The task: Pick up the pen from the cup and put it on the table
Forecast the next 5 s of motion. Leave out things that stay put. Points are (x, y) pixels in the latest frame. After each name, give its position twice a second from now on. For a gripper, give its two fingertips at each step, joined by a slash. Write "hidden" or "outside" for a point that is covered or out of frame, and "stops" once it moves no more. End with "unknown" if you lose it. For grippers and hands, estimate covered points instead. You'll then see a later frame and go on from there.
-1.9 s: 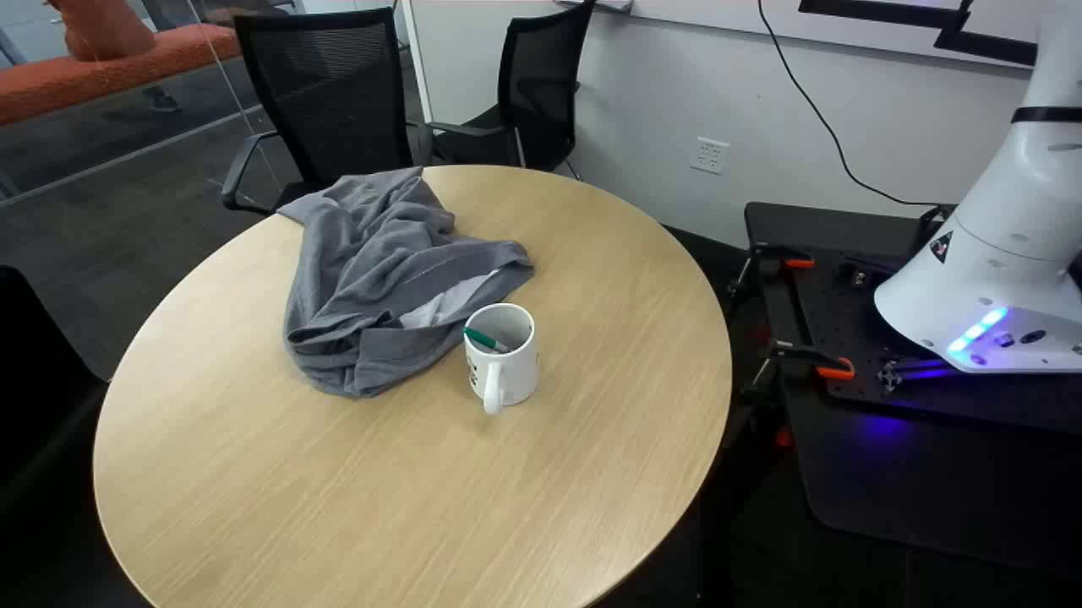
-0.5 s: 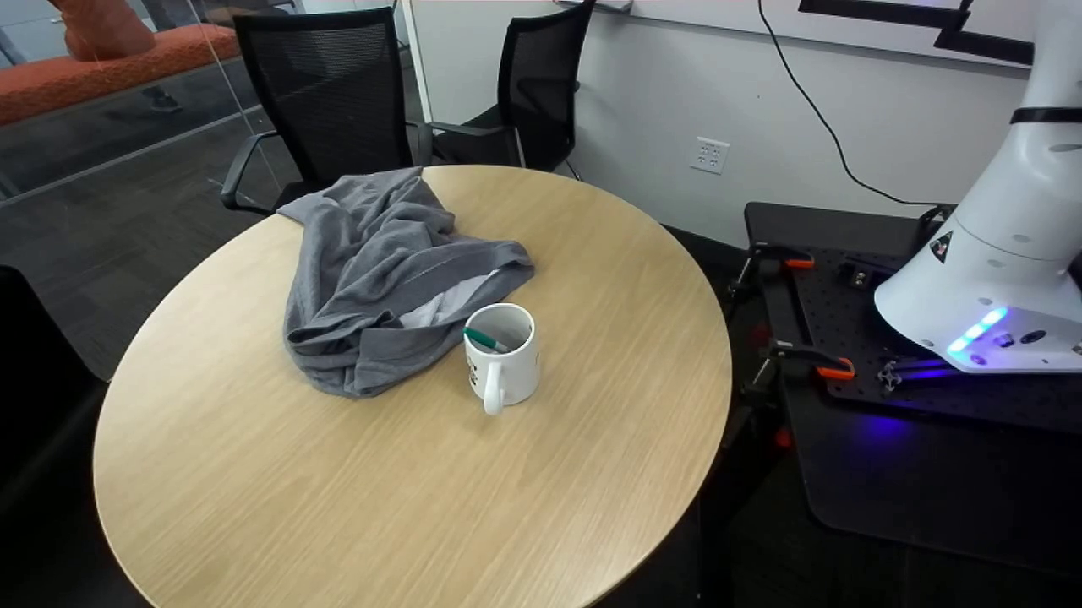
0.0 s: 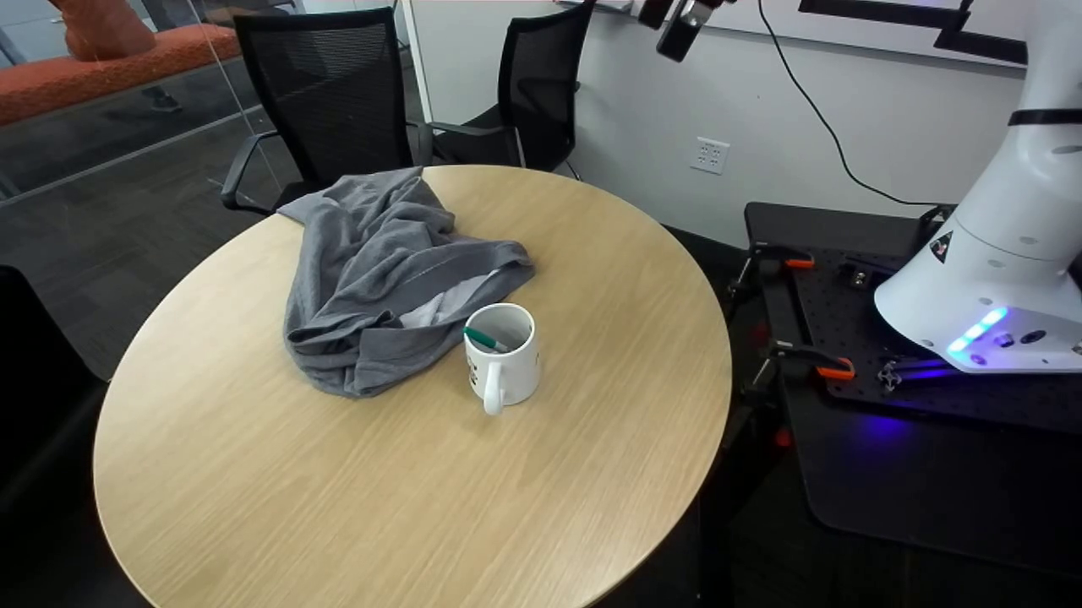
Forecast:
gripper: (643, 24)/(664, 54) (583, 119)/(597, 163) (543, 186)/(550, 237) (526, 229)/(528, 283) (521, 247)/(524, 302) (520, 251)/(524, 306) (519, 278)/(523, 319) (504, 296)/(509, 334) (493, 315)/(497, 344) (491, 323)/(493, 345) (490, 326)/(493, 348)

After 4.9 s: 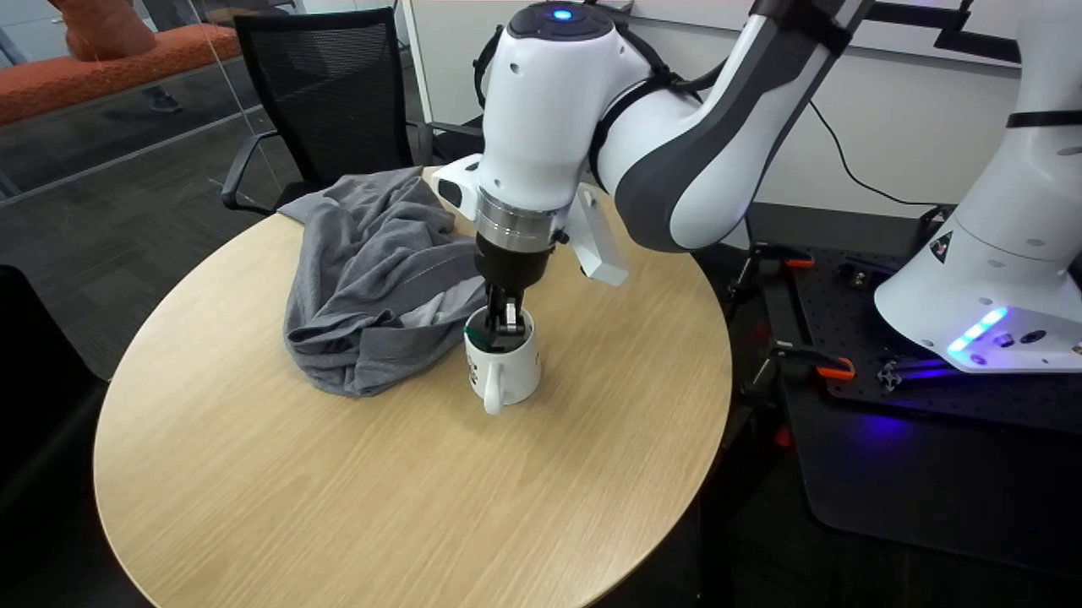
green-capped marker pen: (495, 350) (495, 349) (492, 346) (494, 328) (495, 311) (494, 311) (499, 318) (533, 367) (533, 396) (511, 443) (503, 473)
gripper: (491, 325)/(494, 348) (482, 327)/(485, 350) (476, 337)/(477, 346) (480, 338)/(481, 348) (474, 298)/(475, 309) (456, 269)/(458, 281) (473, 305)/(477, 318) (514, 366)/(522, 381) (503, 392)/(513, 405) (484, 447)/(494, 459) (478, 480)/(487, 492)

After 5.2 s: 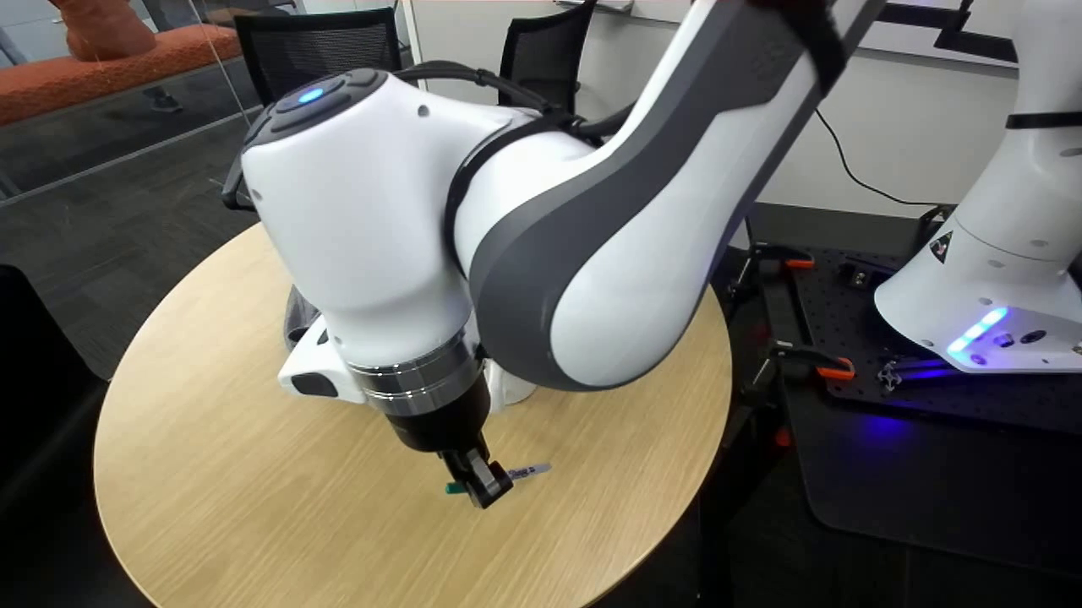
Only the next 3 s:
green-capped marker pen: (499, 478) (491, 489) (481, 488) stops
gripper: (472, 484)/(481, 496) (466, 496)/(473, 507) (460, 502)/(473, 521) (425, 480)/(461, 536) (389, 422)/(425, 497) (404, 352)/(440, 432) (432, 324)/(470, 405)

